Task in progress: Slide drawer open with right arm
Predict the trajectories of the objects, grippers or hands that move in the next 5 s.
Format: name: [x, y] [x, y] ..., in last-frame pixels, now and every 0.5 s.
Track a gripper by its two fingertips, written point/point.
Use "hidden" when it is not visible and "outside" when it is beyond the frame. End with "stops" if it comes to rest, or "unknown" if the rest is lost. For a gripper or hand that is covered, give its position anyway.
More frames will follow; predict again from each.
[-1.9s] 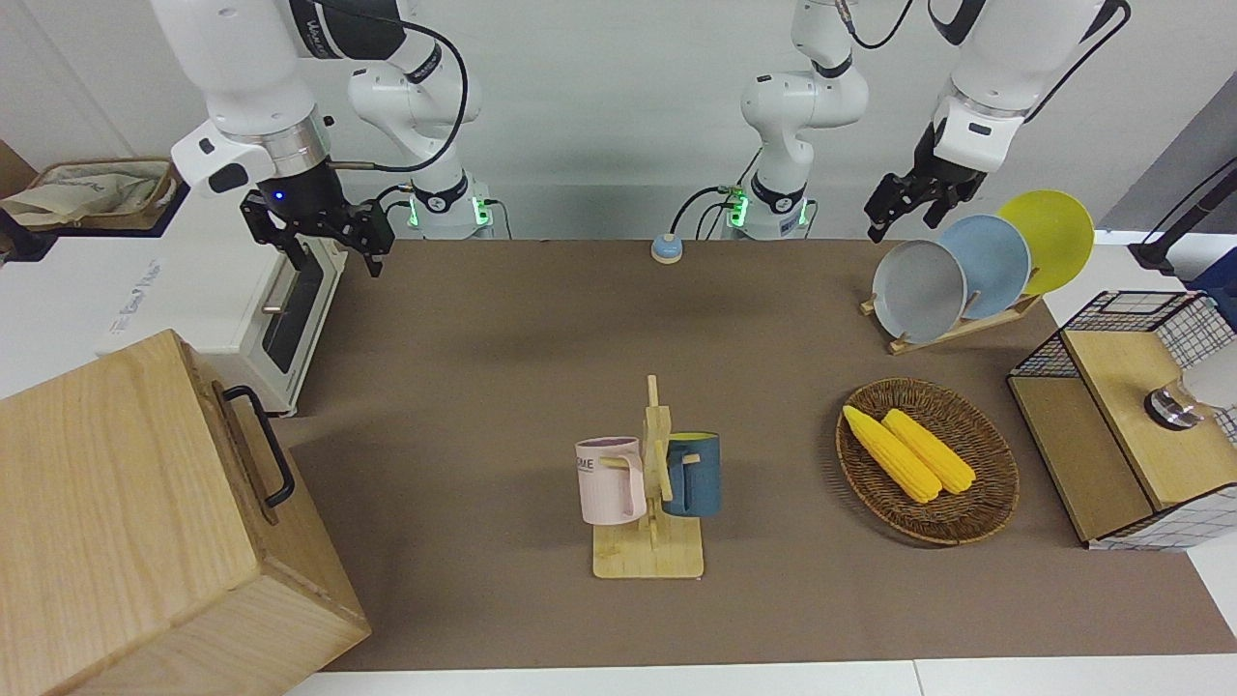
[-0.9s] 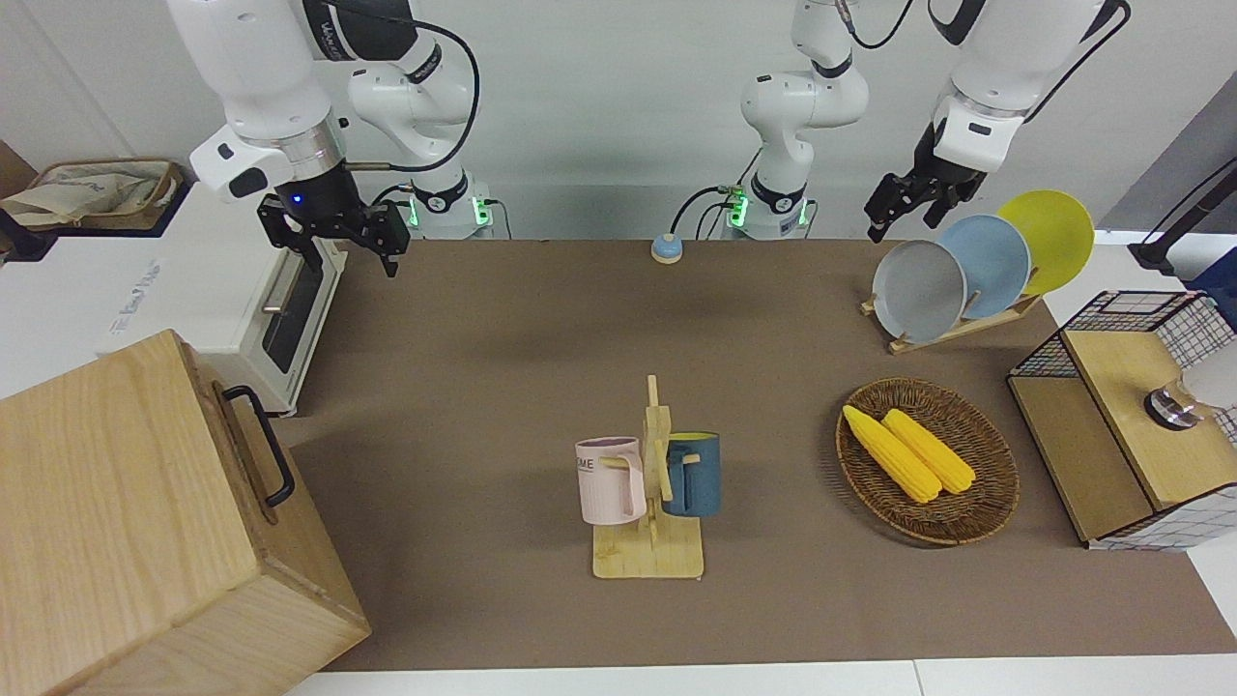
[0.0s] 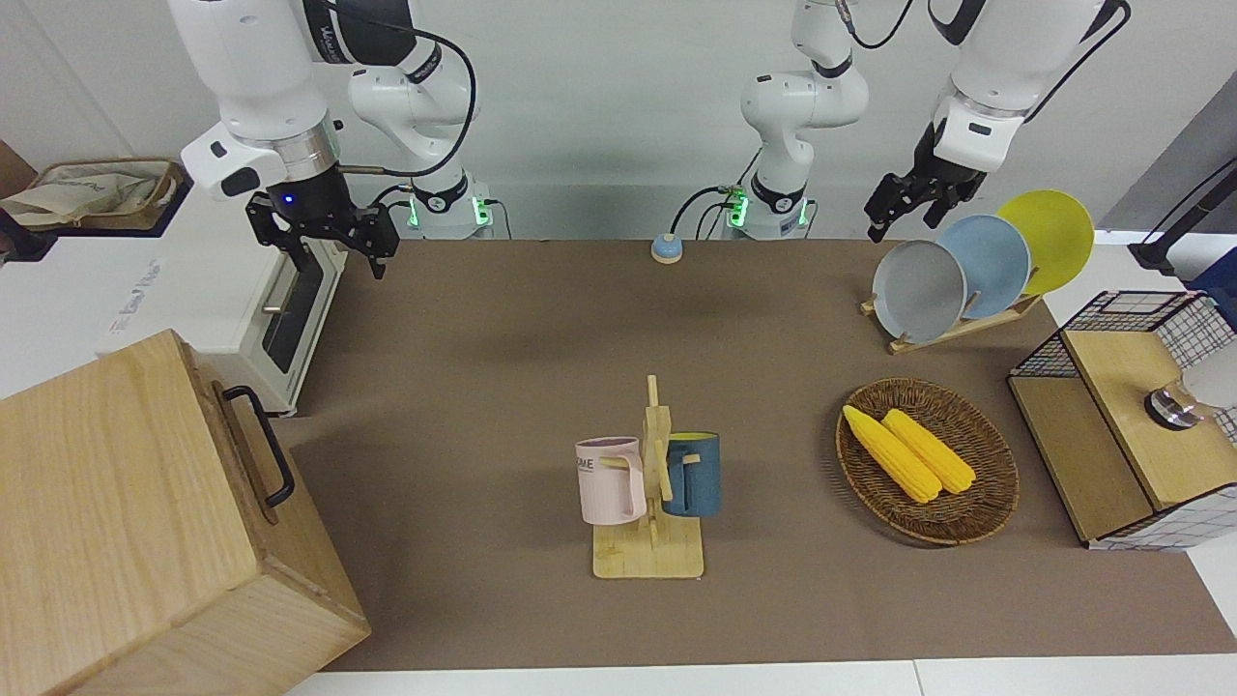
wooden drawer with black handle: [145, 526] [145, 526] [145, 526] [145, 526] [145, 526] [145, 526] [145, 526] [145, 526] [145, 526] [146, 525] [168, 513]
robot's right gripper: [304, 267]/[376, 275] [321, 268]/[395, 283] [324, 284]/[394, 308] [303, 313]/[366, 340] [308, 362]/[359, 386] [298, 402]/[338, 423] [276, 432]/[311, 453] [261, 447]/[295, 469] [251, 452]/[282, 474] [257, 467]/[264, 473] [268, 461]/[274, 466]

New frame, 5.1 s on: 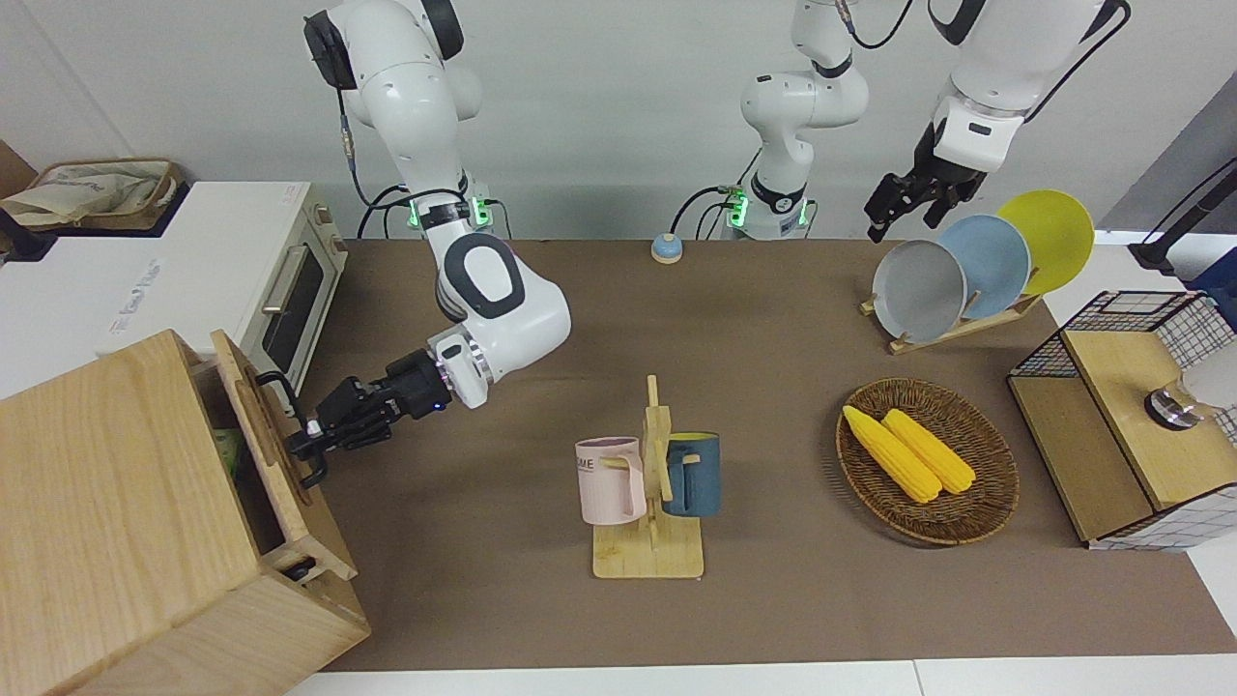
wooden drawer with black handle: [176, 508] [199, 496] [252, 467] [309, 435] [331, 423] [346, 416] stops
small green packet: [218, 460] [242, 447] [298, 420] [357, 389] [378, 378] [392, 369] stops
robot's right gripper: [280, 454]/[287, 460] [334, 426]/[339, 431] [389, 396]/[393, 402] [432, 372]/[435, 378] [463, 352]/[465, 359] [469, 349]/[471, 356] [467, 345]/[471, 358] [473, 328]/[482, 362] [480, 325]/[491, 360] [512, 314]/[525, 350] [532, 302]/[556, 336]

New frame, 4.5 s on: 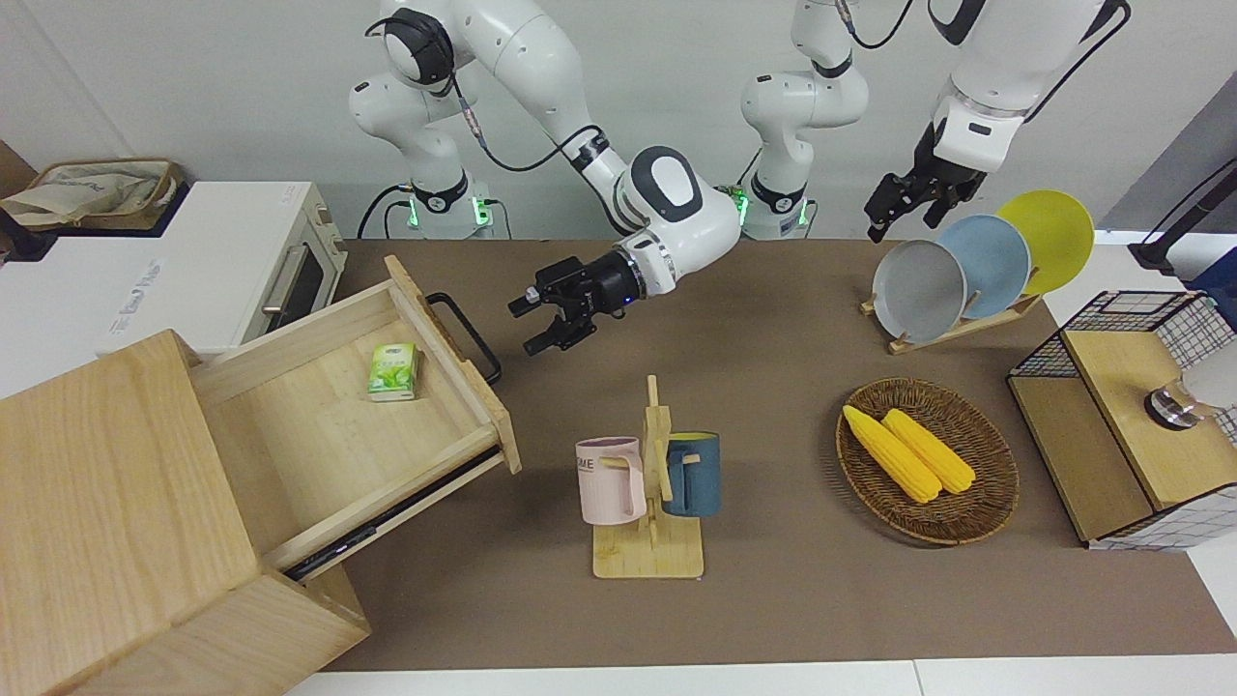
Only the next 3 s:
robot's right gripper: [513, 313]/[526, 350] [534, 301]/[559, 335] [531, 275]/[580, 299] [466, 247]/[533, 260] [379, 242]/[451, 243] [326, 254]/[397, 253] [304, 259]/[375, 259]

